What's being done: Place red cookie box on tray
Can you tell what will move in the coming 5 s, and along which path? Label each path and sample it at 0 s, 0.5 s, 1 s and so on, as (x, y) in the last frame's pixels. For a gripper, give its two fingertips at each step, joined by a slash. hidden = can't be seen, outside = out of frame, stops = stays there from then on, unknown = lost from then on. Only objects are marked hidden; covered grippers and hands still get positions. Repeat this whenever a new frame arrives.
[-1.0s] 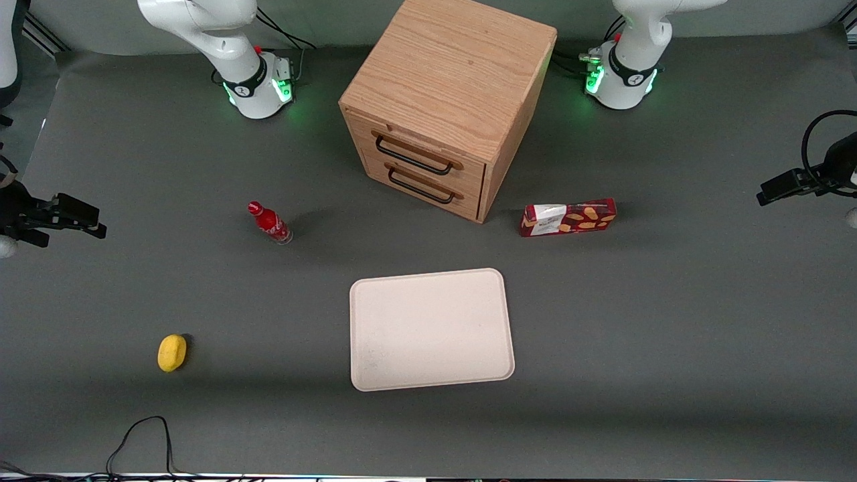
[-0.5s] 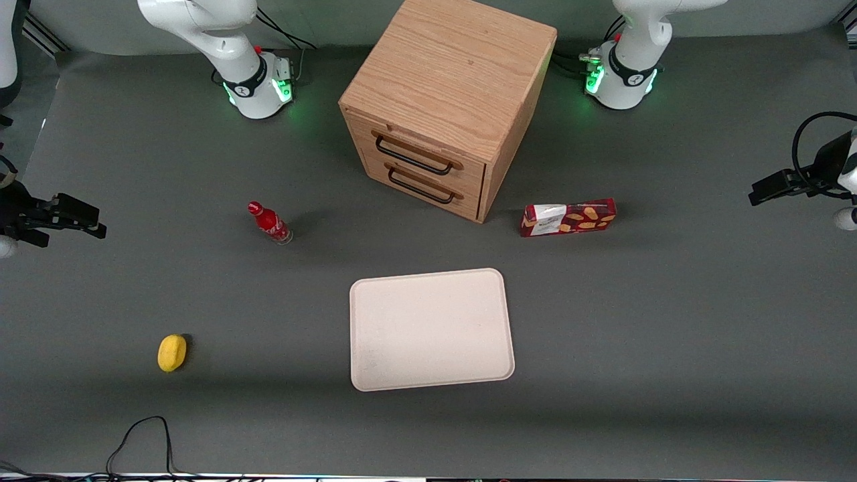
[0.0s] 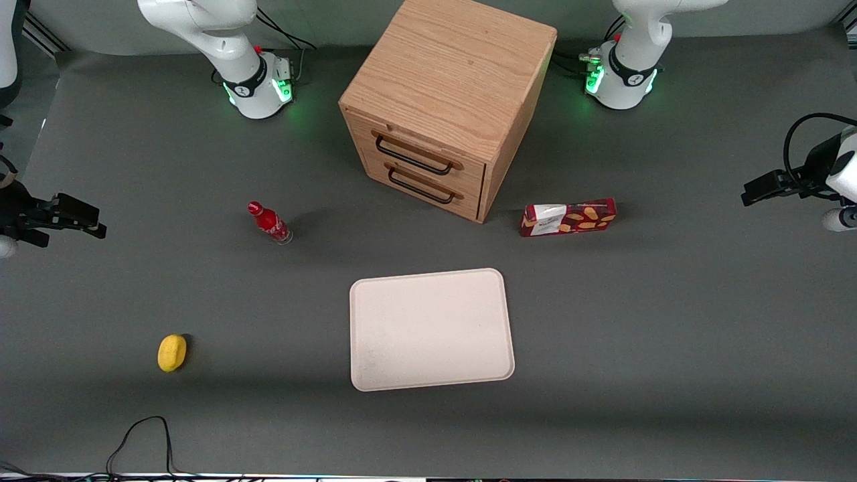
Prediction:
gripper: (747, 200)/(799, 193) (725, 202)/(777, 198) (708, 201)/(761, 199) (621, 178)/(672, 188) (593, 151)/(628, 186) (623, 147)/(640, 189) (582, 172)/(592, 208) (562, 196)/(571, 229) (561, 200)/(569, 232) (566, 213)/(569, 225) (576, 212)/(576, 213)

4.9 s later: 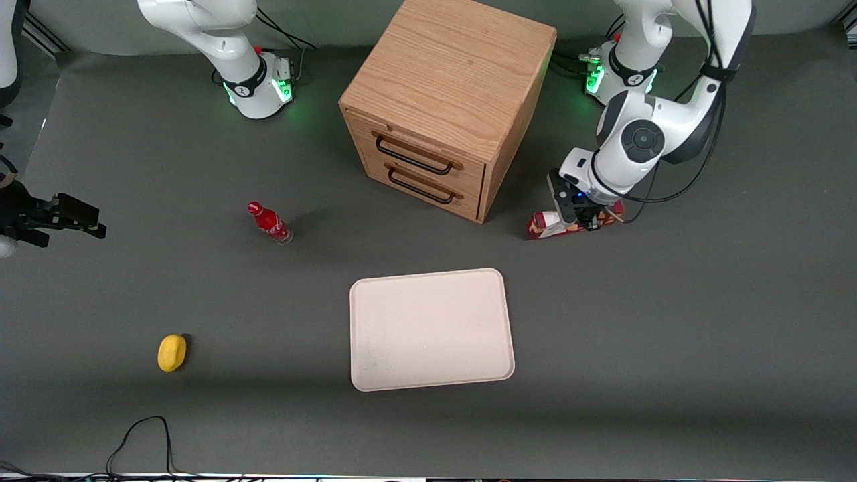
red cookie box: (576, 220) (612, 190) (649, 179) (632, 196) (559, 232) (501, 283) (487, 314) stops
gripper: (573, 216)/(574, 217) (613, 182)/(614, 183) (666, 162)/(667, 163) (651, 177)/(652, 178) (561, 236)/(562, 236) (486, 289)/(488, 289) (487, 317)/(488, 317) (487, 318)/(488, 318) (476, 321)/(502, 317) (517, 285)/(564, 283) (637, 198)/(691, 196)

